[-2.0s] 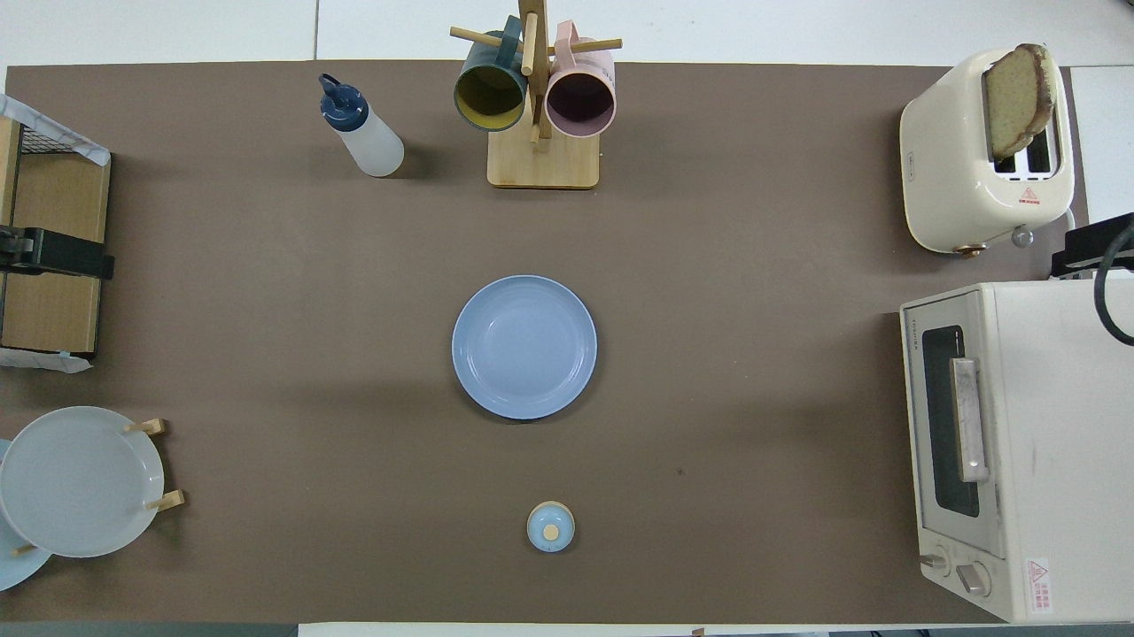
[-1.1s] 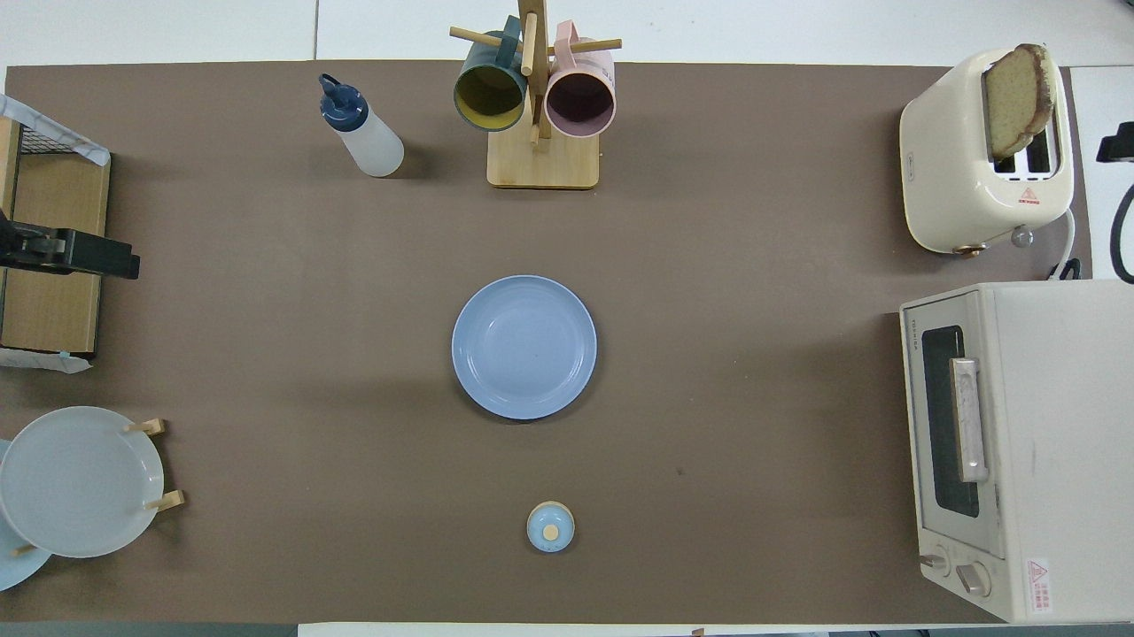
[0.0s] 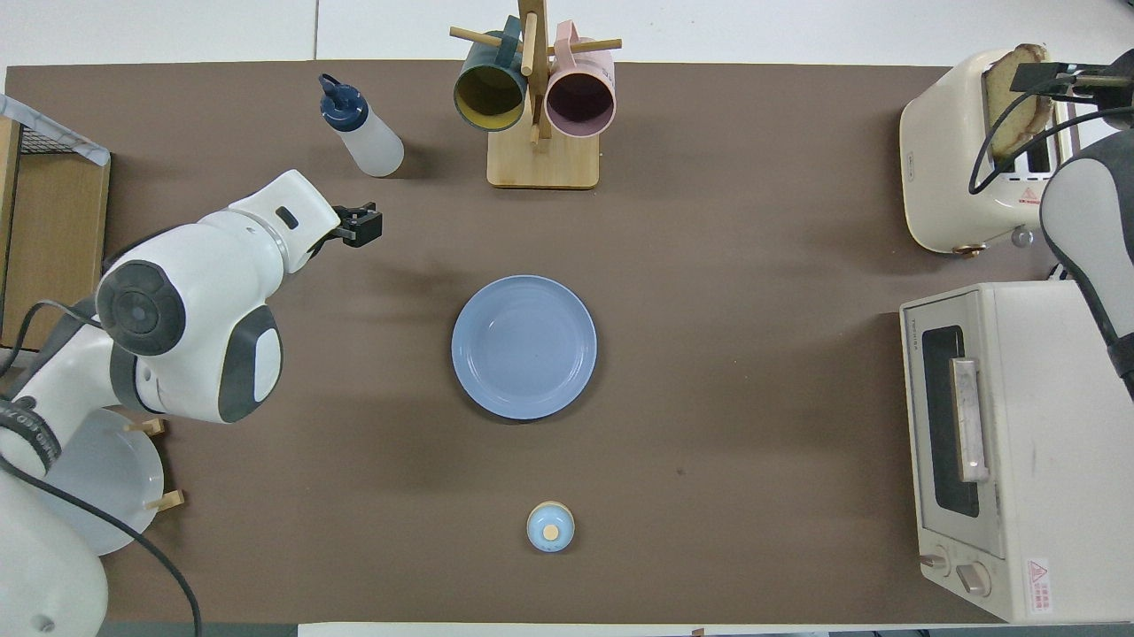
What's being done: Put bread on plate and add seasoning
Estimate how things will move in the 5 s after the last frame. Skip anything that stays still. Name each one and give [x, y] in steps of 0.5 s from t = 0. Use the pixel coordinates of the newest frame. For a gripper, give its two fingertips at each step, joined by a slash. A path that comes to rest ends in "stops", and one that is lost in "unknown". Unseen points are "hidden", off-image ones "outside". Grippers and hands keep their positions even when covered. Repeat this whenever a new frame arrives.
slice of bread: [1015, 103] [1015, 103] [955, 127] [836, 164] [642, 232] [517, 299] [506, 320] [509, 336] [507, 332] [517, 343] [535, 350]
seasoning bottle with blue cap: [363, 131] [363, 131] [363, 131] [363, 131] [363, 130] [349, 122] [313, 106] [285, 98] [243, 164] [229, 254] [256, 302]
robot's left gripper: [379, 202]/[314, 191] [394, 182]/[332, 175] [404, 158]/[341, 154] [402, 142]/[339, 142] [391, 127]/[328, 130] [384, 124]/[341, 126] [359, 116]/[325, 117] [298, 107]/[262, 94] [253, 196]/[225, 168] [232, 286]/[220, 249] [262, 331]/[260, 291]
robot's right gripper: [1087, 89]/[1009, 81] [1043, 99]/[1017, 99] [1016, 110]/[1007, 111] [826, 153]/[820, 154] [574, 240]/[569, 239] [486, 317]/[481, 316] [502, 319]/[497, 318] [517, 340]/[512, 339] [507, 329]/[502, 328] [531, 353]/[526, 352] [579, 347]/[539, 336]

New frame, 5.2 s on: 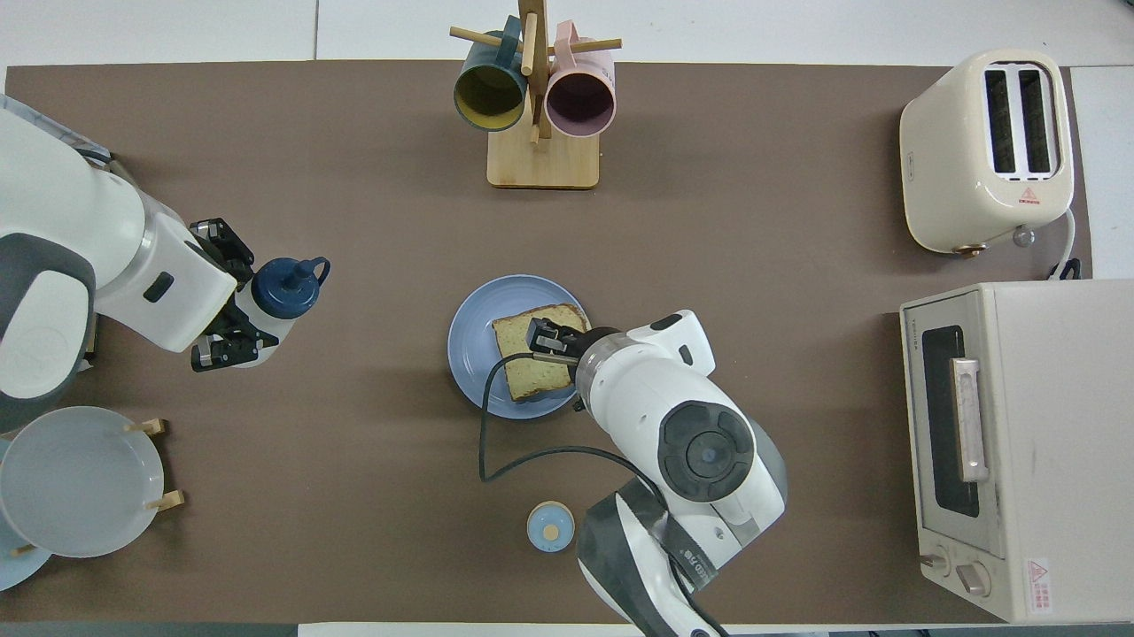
seasoning bottle with blue cap: [268, 313] [308, 355] [340, 366] [349, 370] [349, 370] [349, 370] [349, 370] [349, 370] [346, 368] [337, 363] [328, 357]
robot's left gripper: [272, 340]/[270, 301] [312, 378]/[310, 339] [349, 393]/[341, 355] [354, 394]/[344, 357] [354, 394]/[344, 357] [354, 394]/[344, 357] [357, 395]/[348, 358] [360, 395]/[350, 358] [361, 395]/[351, 358] [352, 380]/[339, 343] [346, 375]/[332, 339]
robot's right gripper: [598, 331]/[544, 314] [608, 303]/[529, 265] [494, 331]/[416, 301] [422, 364]/[362, 348] [406, 362]/[367, 350] [402, 352]/[367, 342] [398, 342]/[367, 332] [394, 343]/[366, 335] [386, 341]/[375, 338] [364, 316]/[353, 311] [358, 299]/[348, 293]

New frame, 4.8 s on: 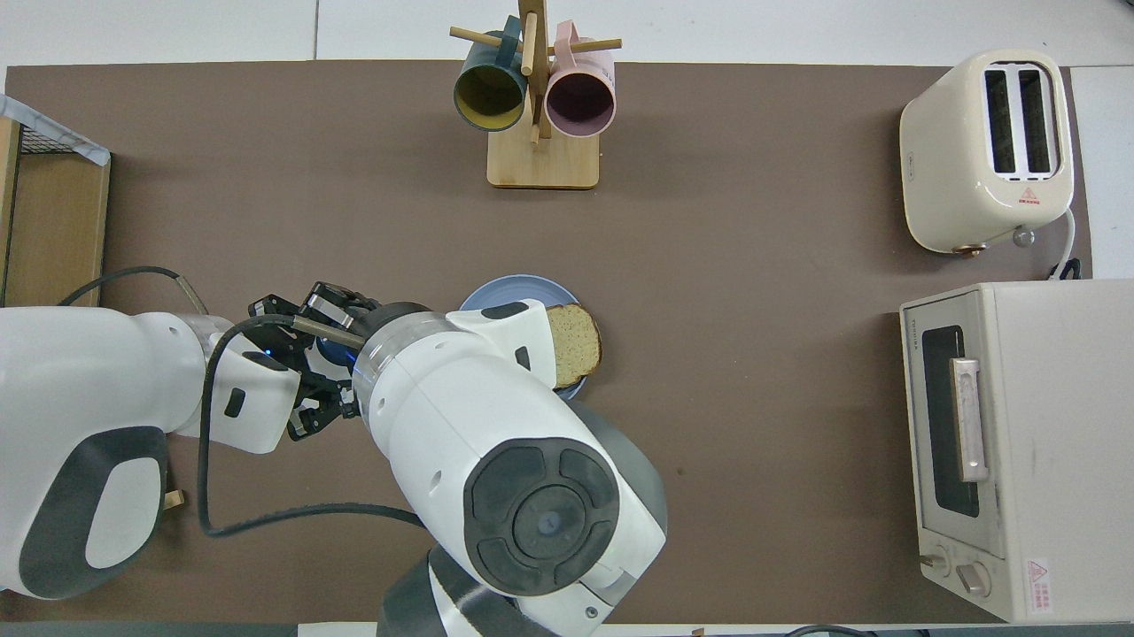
seasoning bottle with blue cap: [330, 359] [326, 354] [337, 361] [355, 375] [340, 359] [349, 346] [384, 348] [420, 344] [446, 323] [472, 334] [439, 314]
robot's left gripper: [349, 378]/[336, 342] [346, 374]/[332, 338] [357, 391]/[346, 353] [366, 401]/[356, 364] [339, 383]/[329, 345] [336, 368]/[330, 328] [382, 369]/[383, 331] [413, 349]/[419, 313] [418, 323]/[429, 289] [476, 355]/[493, 323] [397, 310]/[410, 277]
robot's right gripper: [363, 308]/[353, 303] [357, 291]/[347, 285] [342, 263]/[334, 257] [351, 251]/[329, 234] [445, 254]/[375, 197] [647, 231]/[572, 198] [997, 258]/[906, 237] outside/[1033, 267] [1120, 289]/[1023, 272] [1126, 293]/[1027, 277] [1127, 295]/[1028, 279]

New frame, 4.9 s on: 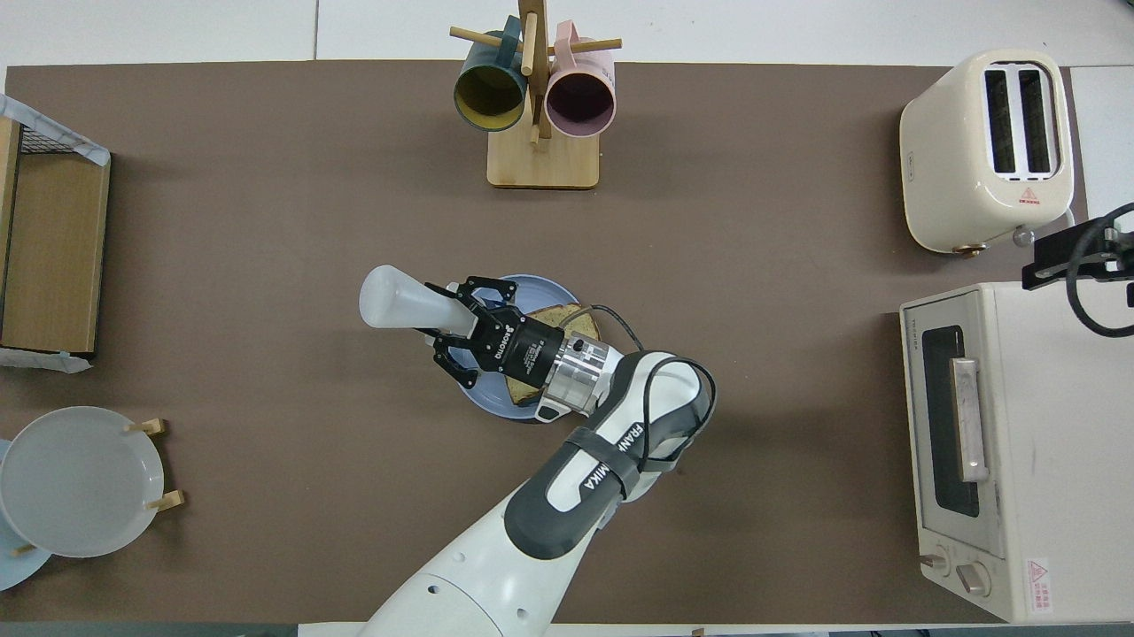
seasoning bottle with blue cap: [432, 310] [458, 326] [484, 341] hidden [347, 173] [367, 145] [368, 118] [359, 106] [364, 104] [366, 110] [366, 114]
robot's left gripper: [411, 320]/[425, 286] [449, 340]/[465, 308] [425, 325]/[440, 292] [376, 291]/[374, 253] [355, 204]/[324, 177] [385, 143]/[352, 132] [390, 119]/[360, 113] [378, 105]/[347, 100] [385, 105]/[354, 98] [385, 115]/[355, 107] [394, 135]/[334, 118]

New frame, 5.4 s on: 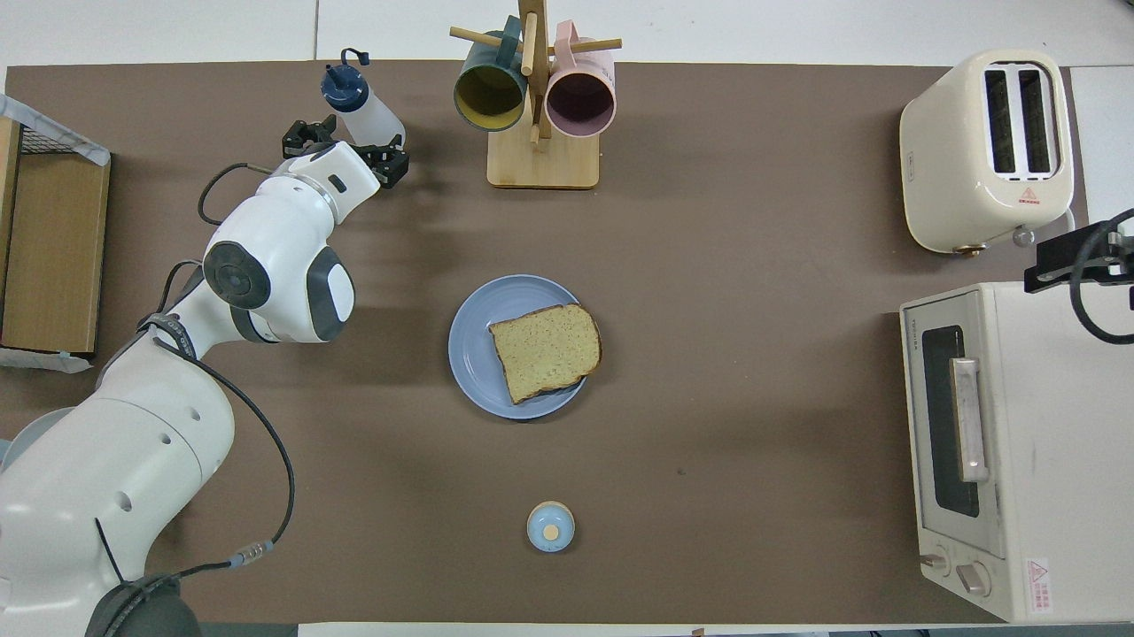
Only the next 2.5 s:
robot's left gripper: [388, 139]/[328, 121] [364, 174]/[302, 154] [294, 199]/[224, 174] [189, 247]/[103, 211] [95, 324]/outside [112, 296]/[13, 275]

